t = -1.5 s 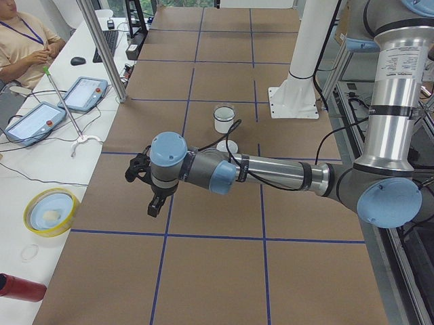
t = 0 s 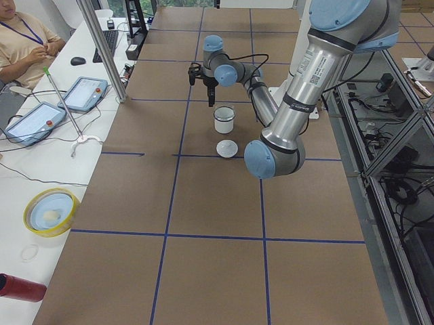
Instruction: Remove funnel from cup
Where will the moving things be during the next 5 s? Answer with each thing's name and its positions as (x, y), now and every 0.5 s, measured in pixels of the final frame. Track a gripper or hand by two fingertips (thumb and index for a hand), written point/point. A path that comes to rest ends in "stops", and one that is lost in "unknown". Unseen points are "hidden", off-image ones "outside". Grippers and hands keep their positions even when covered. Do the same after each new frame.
clear glass funnel: (224, 112) (224, 112) (224, 112) (222, 108) (218, 102) (207, 99) (178, 106) (165, 118) (160, 131) (160, 130) (160, 127)
robot's left gripper: (210, 107)/(210, 94) (218, 109)/(218, 97) (222, 110)/(222, 100) (223, 107)/(223, 104) (224, 100)/(224, 99) (207, 86)/(207, 86) (173, 90)/(173, 89) (158, 115)/(157, 114) (156, 123)/(156, 121) (162, 112)/(155, 96) (185, 124)/(183, 108)

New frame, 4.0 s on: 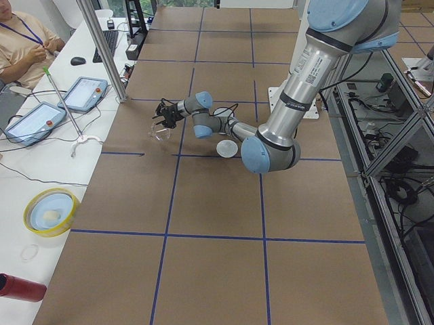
robot's left gripper: (157, 122)/(155, 120) (162, 112)/(156, 96) (186, 124)/(184, 108) (203, 128)/(204, 114) (217, 139)/(219, 125) (226, 149)/(227, 135) (229, 151)/(229, 137) (228, 152)/(228, 139) (227, 150)/(228, 142) (227, 148)/(228, 141) (226, 146)/(227, 140)

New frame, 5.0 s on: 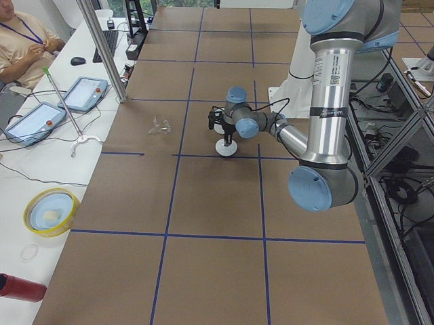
white round lid: (227, 147) (224, 133) (221, 118) (219, 108) (222, 110) stops
human hand on the left: (43, 45)/(45, 48) (43, 45)/(47, 48) (44, 45)/(48, 48) (45, 45)/(49, 47) (46, 45)/(50, 48) (46, 44)/(50, 48) (46, 43)/(51, 47) (49, 46)/(53, 49) (50, 48)/(54, 52) (48, 48)/(52, 52) (46, 48)/(49, 52)
robot's left gripper: (226, 146)/(227, 140) (226, 127)/(226, 122) (222, 105)/(222, 100) (220, 106)/(219, 101) (222, 108)/(222, 103) (223, 110)/(223, 105) (226, 111)/(225, 106) (226, 111)/(226, 107) (227, 112)/(225, 100) (218, 110)/(219, 97) (193, 131)/(199, 117)

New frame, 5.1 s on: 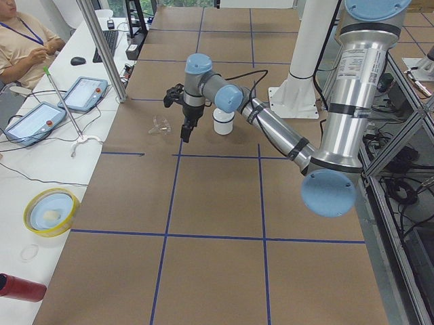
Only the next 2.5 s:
human hand on the left: (45, 48)/(49, 52) (45, 47)/(48, 51) (44, 46)/(48, 50) (43, 46)/(47, 49) (42, 46)/(46, 49) (14, 24)/(13, 21)
robot's left gripper: (186, 143)/(194, 128) (182, 209)/(189, 187) (202, 238)/(207, 213) (205, 243)/(209, 217) stops

